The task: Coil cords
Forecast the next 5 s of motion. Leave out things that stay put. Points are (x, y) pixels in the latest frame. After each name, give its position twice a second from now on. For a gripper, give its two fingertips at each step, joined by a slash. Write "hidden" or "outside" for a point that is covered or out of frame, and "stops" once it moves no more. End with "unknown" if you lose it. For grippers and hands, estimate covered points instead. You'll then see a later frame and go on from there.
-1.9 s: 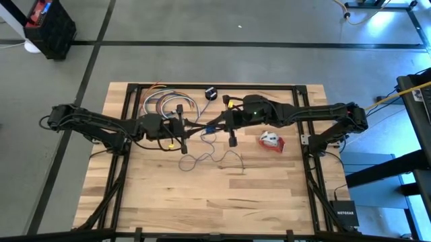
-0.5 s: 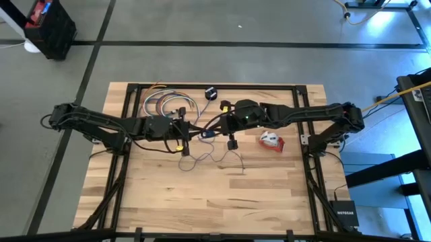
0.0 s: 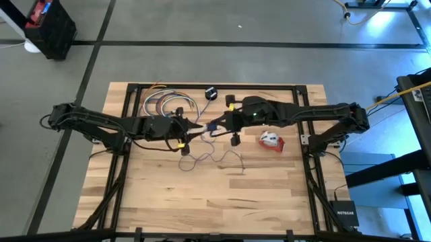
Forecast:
blue cord spool: (211, 127) (218, 104) (206, 109) (203, 111) (203, 114) (203, 119) (205, 124) (204, 123) (204, 124) (206, 115) (205, 116)
robot's left gripper: (203, 128)/(204, 133) (195, 125)/(197, 131) (188, 132)/(191, 138) (188, 134)/(191, 139) (189, 130)/(191, 135) (189, 131)/(192, 136) (189, 131)/(192, 136) (190, 133)/(193, 138) (198, 135)/(201, 140) (200, 126)/(203, 131) (199, 119)/(202, 124)
robot's right gripper: (212, 122)/(212, 121) (219, 101)/(219, 101) (207, 102)/(207, 102) (207, 112)/(207, 111) (208, 109)/(208, 109) (206, 112)/(206, 111) (208, 118)/(207, 117) (207, 117)/(207, 117) (207, 119)/(207, 118) (209, 109)/(209, 109) (209, 112)/(209, 111)

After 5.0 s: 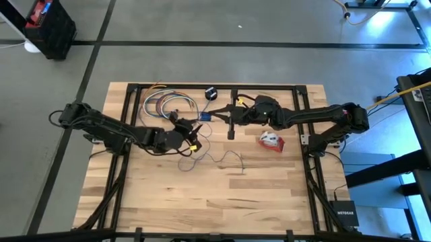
robot's left gripper: (199, 119)/(202, 124) (203, 124)/(203, 124) (211, 126)/(211, 126) (214, 128)/(214, 129) (214, 122)/(214, 122) (215, 125)/(215, 125) (204, 122)/(204, 123) (193, 125)/(193, 125) (191, 127)/(192, 128) (189, 125)/(194, 131) (193, 124)/(198, 131)
robot's right gripper: (209, 112)/(209, 111) (208, 112)/(208, 111) (203, 108)/(203, 108) (203, 108)/(203, 107) (203, 112)/(203, 111) (202, 107)/(202, 107) (201, 113)/(201, 112) (200, 115)/(200, 115) stops

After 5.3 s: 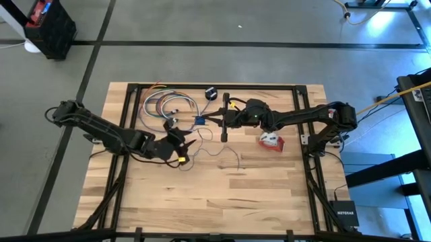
robot's left gripper: (193, 132)/(196, 139) (188, 131)/(191, 138) (186, 134)/(189, 140) (189, 133)/(192, 139) (194, 135)/(196, 142) (198, 134)/(201, 140) (198, 134)/(201, 141) (198, 138)/(201, 145) (197, 131)/(200, 137) (199, 134)/(202, 140) (201, 136)/(203, 141)

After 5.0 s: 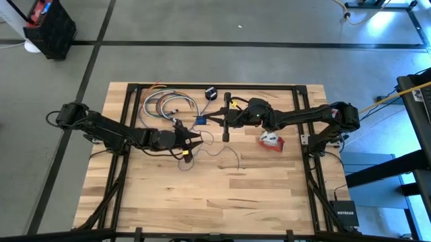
blue cord spool: (201, 120) (201, 120) (201, 121) (203, 123) (205, 128) (199, 132) (191, 137) hidden hidden hidden hidden
robot's left gripper: (201, 136)/(203, 141) (201, 138)/(201, 138) (197, 140)/(197, 141) (196, 138)/(198, 143) (195, 131)/(197, 136) (196, 120)/(198, 126) (185, 129)/(187, 134) (183, 137)/(185, 142) stops
robot's right gripper: (203, 116)/(204, 115) (203, 116)/(204, 115) (203, 116)/(203, 116) (204, 117)/(204, 117) (208, 126)/(208, 126) (201, 122)/(201, 122) (188, 133)/(188, 133) (184, 135)/(184, 135) (182, 135)/(182, 134) (182, 134)/(182, 133) (183, 135)/(184, 130)

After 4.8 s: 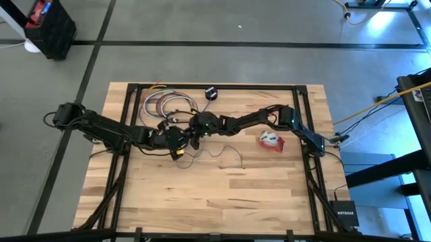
robot's left gripper: (181, 136)/(183, 140) (179, 136)/(181, 140) (179, 136)/(181, 141) (179, 136)/(181, 141) (179, 136)/(181, 141) (178, 135)/(181, 139) (178, 133)/(181, 137) (184, 134)/(187, 139) (183, 132)/(186, 136) (183, 132)/(186, 136) (194, 133)/(195, 138)
robot's right gripper: (182, 135)/(183, 132) (187, 132)/(188, 127) (208, 130)/(208, 124) (203, 138)/(204, 133) (201, 132)/(201, 131) (209, 142)/(209, 141) (212, 151)/(212, 151) (211, 156)/(211, 156) (216, 156)/(216, 155) (225, 147)/(225, 142) (234, 147)/(234, 141)

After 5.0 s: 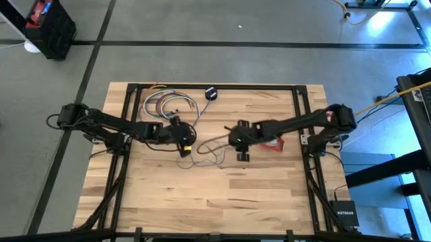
robot's left gripper: (194, 133)/(195, 138) (211, 135)/(212, 140) (210, 137)/(210, 142) (209, 140)/(210, 145) (212, 137)/(213, 142) (215, 135)/(215, 139) (218, 133)/(218, 133) stops
robot's right gripper: (234, 147)/(234, 141) (229, 151)/(229, 146) (225, 151)/(224, 145) (215, 149)/(213, 143) (219, 146)/(219, 140) (221, 145)/(221, 140) (225, 142)/(225, 136) (221, 156)/(219, 151) (225, 151)/(224, 146) (224, 159)/(222, 153) (219, 151)/(218, 145)

